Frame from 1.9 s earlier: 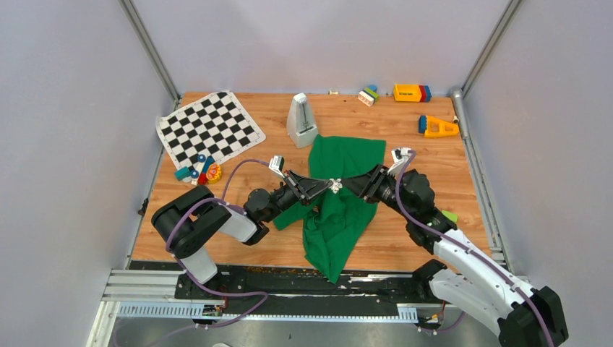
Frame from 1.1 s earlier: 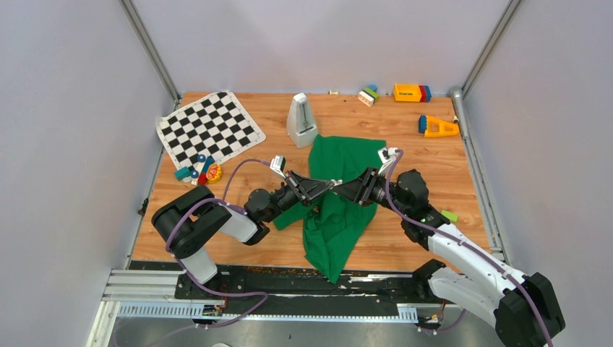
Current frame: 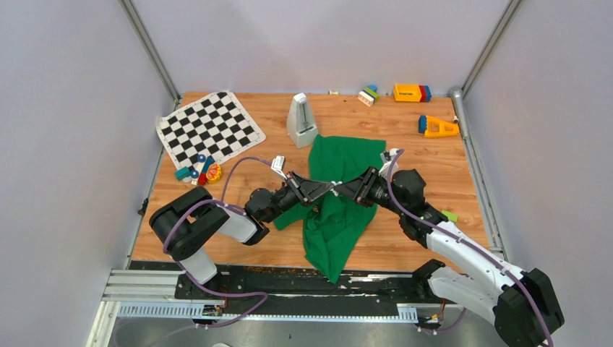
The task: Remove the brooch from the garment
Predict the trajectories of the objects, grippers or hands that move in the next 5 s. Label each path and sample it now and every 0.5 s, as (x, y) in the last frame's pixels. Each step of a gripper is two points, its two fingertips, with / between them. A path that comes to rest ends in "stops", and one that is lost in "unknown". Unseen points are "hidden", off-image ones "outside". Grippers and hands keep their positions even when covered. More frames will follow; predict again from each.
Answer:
robot's right gripper: (336, 188)/(338, 189) (337, 186)/(347, 192) (342, 185)/(354, 192) (336, 190)/(345, 193) (334, 190)/(339, 191) (336, 189)/(339, 190) (336, 189)/(338, 190) (337, 189)/(339, 190) (339, 187)/(341, 188) (341, 187)/(347, 191) (347, 186)/(355, 192)

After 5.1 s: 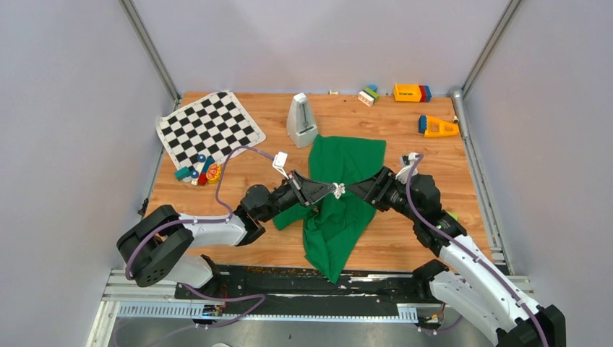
green garment: (337, 198) (337, 198) (319, 194) (311, 192) stops
silver brooch: (339, 190) (334, 198) (294, 185) (293, 175) (302, 175) stops
small black square box: hidden (393, 193) hidden (393, 193) (393, 193) (393, 193) (393, 193) (393, 193) (393, 192) (394, 191) (379, 183)
gold brooch: (315, 211) (315, 211) (287, 203) (272, 199) stops
robot's left gripper: (335, 185)/(335, 185) (331, 193)/(331, 193) (280, 178)/(280, 178) (294, 163)/(294, 163) (300, 179)/(300, 179) (302, 173)/(302, 173) stops
robot's right gripper: (348, 187)/(357, 193) (379, 194)/(393, 207) (388, 198)/(402, 209) (386, 185)/(398, 194) (388, 178)/(392, 187) (395, 178)/(397, 185) (395, 180)/(397, 187) (396, 181)/(397, 185) (395, 180)/(396, 184) (395, 182)/(395, 183) (377, 172)/(377, 173)

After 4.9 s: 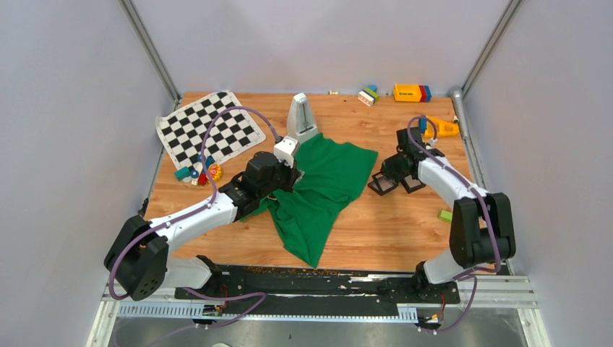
silver brooch: (300, 175) (306, 182) hidden hidden hidden hidden (327, 216) (328, 210) (344, 206) (373, 203) (387, 200)
small black square box: (382, 183) (364, 182) (338, 201) (330, 206) (327, 208) (328, 208) (329, 210) (330, 209) (347, 204) (374, 202) (387, 199)
robot's left gripper: (300, 173)/(300, 173) (307, 179)/(307, 179) (315, 189)/(315, 189) (320, 199)/(320, 199) (324, 198)/(324, 198) (326, 199)/(326, 199) (329, 203)/(331, 209) (323, 190)/(327, 197) (310, 188)/(316, 193) (302, 185)/(309, 190) (300, 185)/(307, 190)
robot's right gripper: (383, 172)/(383, 172) (363, 170)/(363, 171) (343, 190)/(343, 190) (335, 196)/(335, 196) (334, 196)/(334, 197) (334, 196)/(334, 196) (334, 198)/(335, 198) (336, 198)/(336, 198) (347, 195)/(347, 196) (369, 195)/(370, 195) (381, 190)/(388, 194)

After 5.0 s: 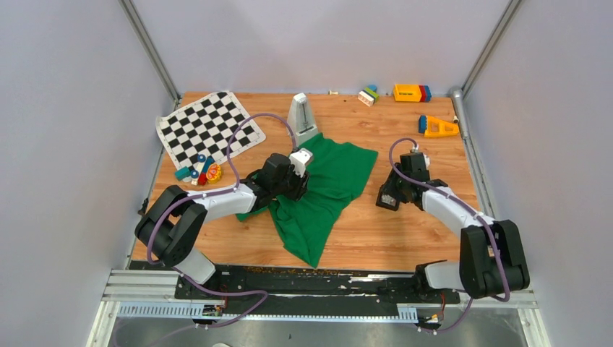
robot's left gripper: (300, 185)/(307, 190) (300, 185)/(307, 190) (282, 172)/(293, 177) (255, 195)/(264, 195) (246, 206)/(254, 204) (241, 198)/(245, 196) (244, 179)/(251, 177) (266, 215)/(271, 213) (269, 199)/(273, 197) (270, 202)/(275, 201) (275, 200)/(275, 200)
robot's right gripper: (383, 189)/(391, 193) (400, 173)/(411, 181) (348, 178)/(363, 179) (294, 207)/(307, 201) (276, 207)/(290, 200) (290, 204)/(290, 204) (289, 201)/(289, 201) (290, 203)/(290, 203) (296, 197)/(296, 197) (301, 195)/(301, 195) (302, 194)/(302, 194)

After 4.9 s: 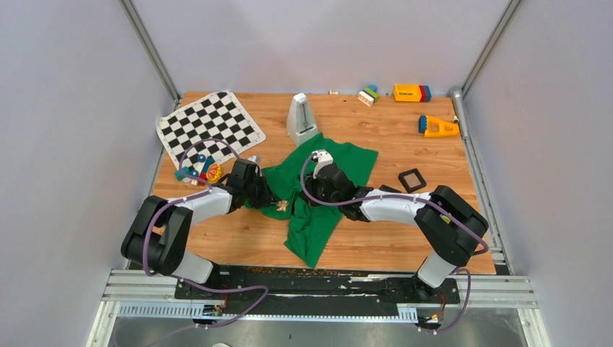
robot's left gripper: (276, 201)/(276, 201) (272, 198)/(272, 198) (271, 206)/(271, 206) (277, 210)/(277, 210) (272, 206)/(275, 205) (272, 207)/(275, 207) (279, 208)/(279, 208) (274, 203)/(274, 203) (275, 206)/(275, 206) (279, 212)/(279, 212) (282, 216)/(283, 216)
robot's right gripper: (301, 194)/(302, 194) (294, 198)/(305, 194) (288, 202)/(307, 197) (284, 204)/(291, 203) (291, 206)/(292, 206) (291, 206)/(291, 206) (290, 206)/(291, 206) (292, 201)/(301, 201) (292, 196)/(301, 194) (284, 213)/(291, 212) (286, 210)/(286, 210)

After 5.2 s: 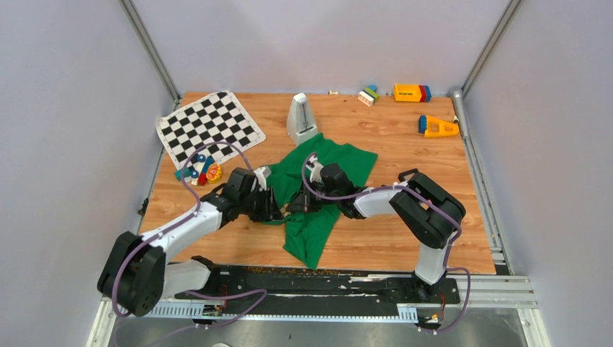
gold brooch: (285, 210) (285, 210) (285, 209) (287, 208) (290, 207) (293, 212) (301, 225) (312, 238) (308, 233) (301, 207) (306, 194)
robot's left gripper: (278, 219)/(284, 218) (277, 215)/(279, 214) (279, 208)/(282, 206) (279, 208)/(282, 206) (283, 205)/(284, 205) (272, 206)/(277, 203) (269, 207)/(282, 199) (272, 198)/(283, 190) (269, 179)/(282, 173) (269, 190)/(281, 188) (276, 188)/(287, 188)
robot's right gripper: (288, 208)/(288, 208) (288, 209)/(288, 209) (287, 209)/(288, 209) (288, 207)/(288, 207) (290, 206)/(290, 206) (295, 211)/(295, 211) (306, 230)/(306, 230) (312, 236)/(312, 236) (319, 227)/(319, 227) (300, 212)/(301, 211) (310, 185)/(310, 184)

